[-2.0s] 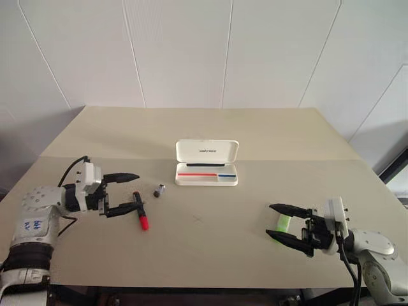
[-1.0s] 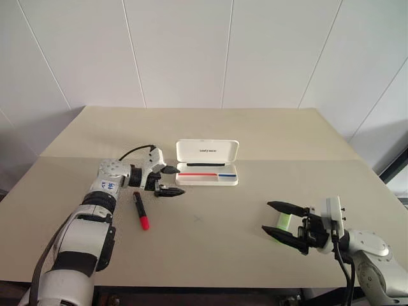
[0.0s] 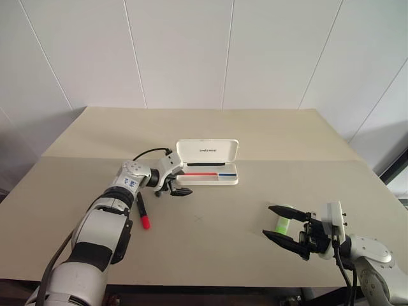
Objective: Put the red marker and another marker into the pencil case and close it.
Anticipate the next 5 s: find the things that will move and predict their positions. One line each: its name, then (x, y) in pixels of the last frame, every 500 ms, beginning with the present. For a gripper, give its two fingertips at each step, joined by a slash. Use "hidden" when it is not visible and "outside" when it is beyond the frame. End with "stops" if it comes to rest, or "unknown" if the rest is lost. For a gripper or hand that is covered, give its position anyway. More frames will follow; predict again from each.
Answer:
white hinged pencil case: (207, 163) (202, 160) (204, 170) (208, 183) (211, 196) (214, 202) stops
left gripper: (185, 173)/(193, 192) (189, 181)/(191, 187) (188, 193)/(189, 196) (188, 207)/(189, 210) (187, 221)/(188, 224) (194, 224)/(193, 232) (200, 214)/(197, 245) (196, 178)/(207, 208) (153, 183)/(174, 200) (123, 196)/(148, 201) (127, 203)/(147, 205)

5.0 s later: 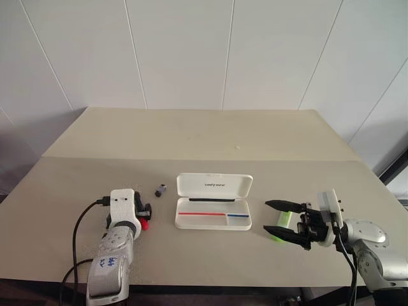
white hinged pencil case: (214, 202) (214, 203) (215, 203) (215, 203) (215, 203) (215, 203) (215, 203) (209, 199) (206, 198) stops
black marker with red cap: (141, 210) (137, 186) (132, 156) (178, 149) (208, 194) (216, 203) (217, 208) (211, 203) (208, 200) (206, 196) (206, 196)
left gripper: (127, 203)/(147, 205) (131, 179)/(144, 181) (134, 148)/(141, 151) (191, 142)/(193, 149) (221, 189)/(222, 197) (229, 199)/(229, 206) (233, 196)/(234, 215) (233, 190)/(235, 218) (231, 193)/(233, 223) (230, 199)/(230, 230) (221, 208)/(215, 243)
right gripper: (265, 203)/(263, 226) (265, 202)/(263, 226) (265, 202)/(263, 225) (265, 200)/(263, 224) (267, 204)/(264, 227) (270, 206)/(266, 229) (273, 206)/(269, 229) (276, 209)/(267, 231) (275, 210)/(265, 231) (275, 211)/(265, 231) (273, 213)/(261, 232)

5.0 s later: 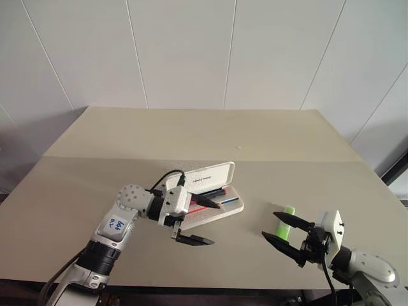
left gripper: (221, 208)/(215, 243) (201, 205)/(195, 242) (193, 198)/(188, 234) (186, 190)/(182, 225) (184, 189)/(180, 224) (183, 188)/(180, 223) (184, 187)/(180, 223) (186, 185)/(183, 219) (190, 184)/(188, 217) (189, 186)/(186, 220) (187, 188)/(184, 223)
right gripper: (273, 213)/(261, 232) (281, 208)/(263, 219) (286, 209)/(267, 214) (294, 209)/(273, 212) (298, 212)/(278, 214) (295, 215)/(286, 217) (286, 214)/(275, 216) (298, 215)/(280, 211) (299, 217)/(283, 214) (296, 218)/(278, 217) (291, 218)/(277, 218)

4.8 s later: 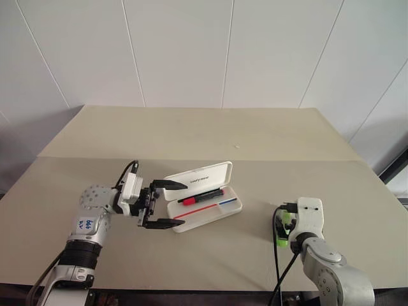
green highlighter: (284, 228) (284, 226) (276, 216) (240, 211) (213, 209) (200, 211) (193, 214) (196, 217) stops
left gripper: (188, 187)/(186, 222) (185, 189)/(182, 224) (180, 188)/(178, 222) (170, 192)/(173, 226) (160, 195)/(166, 228) (155, 196)/(161, 229) (154, 196)/(161, 229) (154, 194)/(161, 228) (155, 193)/(162, 225) (155, 189)/(162, 222) (135, 186)/(150, 212)
right gripper: (293, 219)/(277, 218) (288, 217)/(277, 217) (279, 205)/(266, 210) (234, 203)/(231, 214) (201, 204)/(204, 217) (188, 208)/(192, 220) (181, 210)/(185, 222) (172, 201)/(187, 224) (178, 197)/(188, 221) (189, 197)/(196, 224) (229, 188)/(226, 214)

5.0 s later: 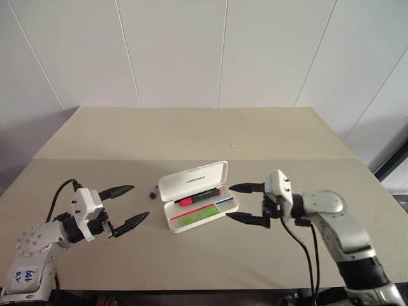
small purple and black eraser: (155, 193) (158, 192) (159, 191) (159, 191) (159, 190) (157, 175) (164, 140) (212, 158) (239, 180) (235, 196) (234, 201)
left gripper: (135, 186)/(150, 212) (138, 180)/(154, 200) (148, 177)/(161, 195) (155, 180)/(165, 197) (157, 181)/(166, 195) (158, 168)/(163, 176) (168, 138)/(170, 142) (215, 156)/(218, 161) (242, 178)/(244, 183) (239, 194)/(240, 199) (238, 199)/(239, 204)
right gripper: (229, 188)/(226, 214) (239, 189)/(233, 213) (244, 189)/(237, 211) (246, 190)/(238, 212) (248, 191)/(239, 214) (250, 190)/(241, 212) (253, 188)/(244, 210) (261, 191)/(250, 213) (266, 193)/(254, 215) (267, 195)/(255, 216) (269, 196)/(257, 217)

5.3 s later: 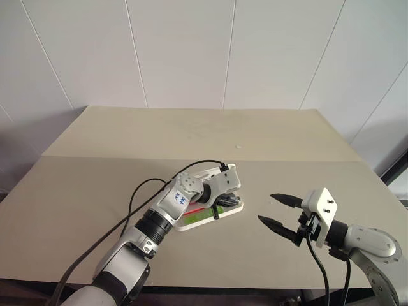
white hinged pencil case: (204, 197) (204, 197) (203, 197) (203, 196) (203, 196) (203, 196) (203, 197) (203, 199) (205, 206) stops
left gripper: (238, 199)/(239, 203) (230, 182)/(233, 196) (222, 163)/(226, 186) (206, 139)/(214, 168) (175, 150)/(179, 163) (154, 161)/(155, 163) (169, 173)/(170, 175) (179, 184)/(179, 187) (187, 194)/(186, 197) (192, 201)/(191, 204) (193, 202)/(191, 205)
right gripper: (270, 195)/(258, 216) (270, 194)/(258, 216) (270, 193)/(258, 215) (270, 191)/(259, 213) (270, 184)/(262, 207) (270, 178)/(265, 202) (273, 174)/(270, 199) (281, 168)/(281, 192) (278, 173)/(278, 197) (276, 174)/(277, 198) (274, 173)/(275, 196)

